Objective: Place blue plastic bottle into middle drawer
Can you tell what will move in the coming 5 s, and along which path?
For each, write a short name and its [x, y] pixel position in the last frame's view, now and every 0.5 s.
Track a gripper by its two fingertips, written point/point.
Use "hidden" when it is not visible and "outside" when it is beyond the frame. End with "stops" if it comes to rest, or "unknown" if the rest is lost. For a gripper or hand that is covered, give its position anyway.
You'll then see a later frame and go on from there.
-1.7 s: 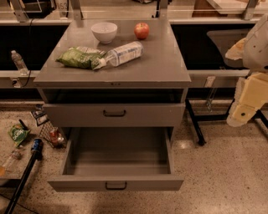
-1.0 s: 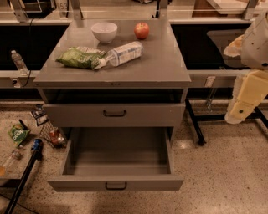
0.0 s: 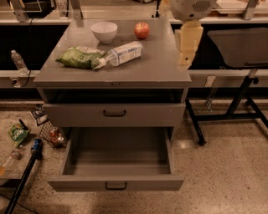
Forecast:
clear plastic bottle with blue and white label: [123, 55] [123, 55] [123, 55] [123, 55] [123, 55] [123, 55] [123, 55] [123, 55] [127, 50] [132, 51] [137, 52]
robot gripper with yellow fingers: [183, 69]/[161, 12] [173, 66]/[151, 10] [160, 61]/[138, 11] [148, 55]/[123, 12] [142, 56]/[115, 20] [138, 59]/[110, 30] [134, 61]/[111, 40] [130, 63]/[113, 48] [132, 57]/[121, 44] [136, 59]/[128, 44] [141, 61]/[134, 44]

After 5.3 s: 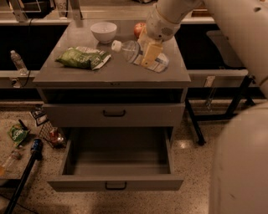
clear plastic bottle with blue and white label: [142, 56] [140, 81] [139, 101] [138, 109] [131, 132] [123, 145] [123, 146] [119, 150] [114, 153] [108, 155] [104, 158]
robot gripper with yellow fingers: [145, 66]/[140, 47] [141, 91]/[139, 73] [138, 111]/[139, 93] [136, 119]/[137, 101] [129, 142]/[130, 125] [122, 153]/[123, 138] [121, 155]/[123, 139] [117, 159]/[118, 143] [113, 162]/[113, 147] [107, 164]/[108, 149] [103, 167]/[104, 152]

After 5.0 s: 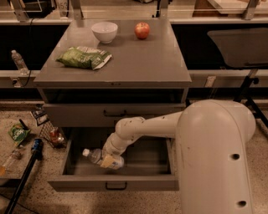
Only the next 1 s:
robot gripper with yellow fingers: [103, 167]/[104, 152] [104, 171]/[106, 147] [105, 175]/[108, 142]

